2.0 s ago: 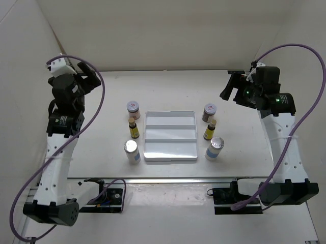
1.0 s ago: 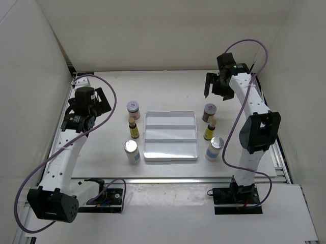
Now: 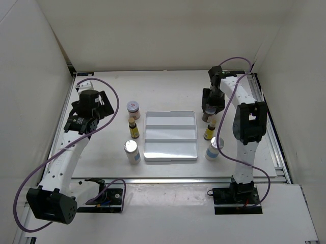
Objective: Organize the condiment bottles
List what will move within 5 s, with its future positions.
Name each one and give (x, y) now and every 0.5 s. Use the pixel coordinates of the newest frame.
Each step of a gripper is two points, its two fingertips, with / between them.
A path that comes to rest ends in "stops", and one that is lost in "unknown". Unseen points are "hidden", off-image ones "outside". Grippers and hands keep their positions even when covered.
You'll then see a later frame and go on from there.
dark spice jar with white lid: (209, 113) (197, 104) (188, 116) stops
pinkish spice jar with white lid: (133, 110) (133, 110) (133, 110) (133, 110) (133, 110) (133, 110) (134, 110) (134, 101) (152, 109) (155, 115) (155, 116)
robot's left gripper: (90, 114)/(108, 107) (93, 114)/(111, 108) (95, 113)/(113, 108) (97, 113)/(115, 108) (105, 103)/(122, 99) (124, 103)/(140, 103) (124, 109)/(139, 109) (126, 103)/(138, 102) (149, 103)/(160, 105) (149, 114)/(160, 117) (147, 108)/(163, 111)
robot's right gripper: (204, 112)/(215, 113) (193, 103)/(205, 103) (183, 117)/(194, 115) (183, 116)/(195, 115) (183, 116)/(199, 114) (186, 99)/(204, 98) (188, 102)/(206, 100) (190, 105)/(208, 103) (193, 110)/(211, 108) (196, 110)/(214, 108) (202, 118)/(219, 117)

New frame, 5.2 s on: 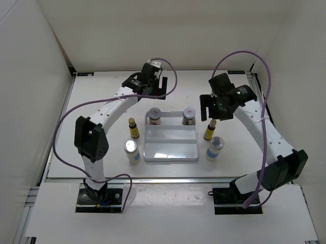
small yellow-label bottle: (210, 130) (210, 130) (210, 130) (210, 130) (211, 125) (208, 118) (194, 125) (192, 129) stops
robot's left gripper: (147, 94)/(163, 96) (126, 71)/(145, 71) (119, 84)/(137, 83) (119, 84)/(137, 83) (119, 84)/(137, 83) (119, 86)/(137, 84) (119, 87)/(137, 86) (120, 92)/(137, 89) (125, 96)/(141, 94) (126, 112)/(141, 110) (124, 122)/(137, 120)
robot's right gripper: (203, 120)/(220, 119) (204, 128)/(217, 128) (206, 126)/(219, 127) (207, 127)/(216, 127) (210, 126)/(216, 126) (208, 113)/(214, 113) (194, 122)/(200, 121) (191, 126)/(196, 125) (185, 120)/(203, 118) (188, 107)/(207, 106) (188, 109)/(207, 107)

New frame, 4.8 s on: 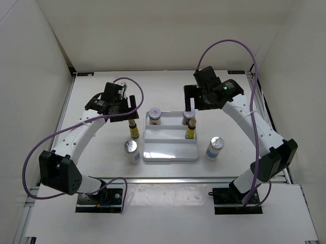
small yellow-label bottle: (133, 128) (134, 126) (139, 111) (151, 124) (154, 129) stops
white shaker with silver lid and blue label: (214, 148) (214, 148) (214, 148) (214, 148) (214, 148) (214, 148) (214, 148) (213, 146) (206, 137) (196, 145) (189, 146)
robot's left gripper: (123, 119)/(138, 117) (127, 123)/(135, 122) (131, 107)/(137, 107) (150, 118)/(157, 119) (151, 122)/(157, 123) (146, 120)/(161, 123) (143, 106)/(161, 107) (121, 113)/(140, 113) (118, 122)/(137, 120) (115, 122)/(133, 120) (114, 130)/(133, 128)
robot's right gripper: (188, 109)/(206, 107) (188, 111)/(207, 109) (189, 112)/(208, 110) (192, 114)/(211, 112) (195, 116)/(213, 114) (198, 121)/(218, 120) (204, 138)/(223, 139) (208, 148)/(220, 150) (201, 138)/(214, 138) (192, 146)/(204, 145) (184, 146)/(196, 145)

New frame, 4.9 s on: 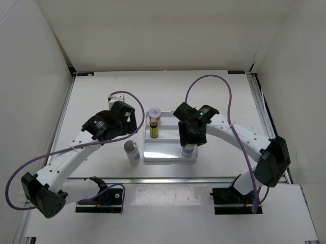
white shaker with silver lid and blue label: (132, 152) (132, 152) (132, 152) (133, 152) (136, 144) (145, 143) (150, 146) stops
robot's left gripper: (114, 129)/(133, 127) (115, 135)/(133, 133) (118, 138)/(136, 137) (124, 143)/(141, 143) (128, 139)/(140, 139) (140, 133)/(153, 134) (142, 137)/(158, 139) (139, 112)/(158, 113) (104, 108)/(125, 106) (83, 117)/(103, 110) (80, 120)/(99, 112)
robot's right gripper: (184, 146)/(197, 145) (181, 145)/(199, 143) (180, 136)/(199, 134) (180, 137)/(199, 135) (181, 138)/(200, 136) (183, 138)/(202, 136) (187, 136)/(207, 134) (197, 124)/(219, 124) (204, 111)/(226, 110) (211, 108)/(233, 106) (222, 109)/(245, 111)

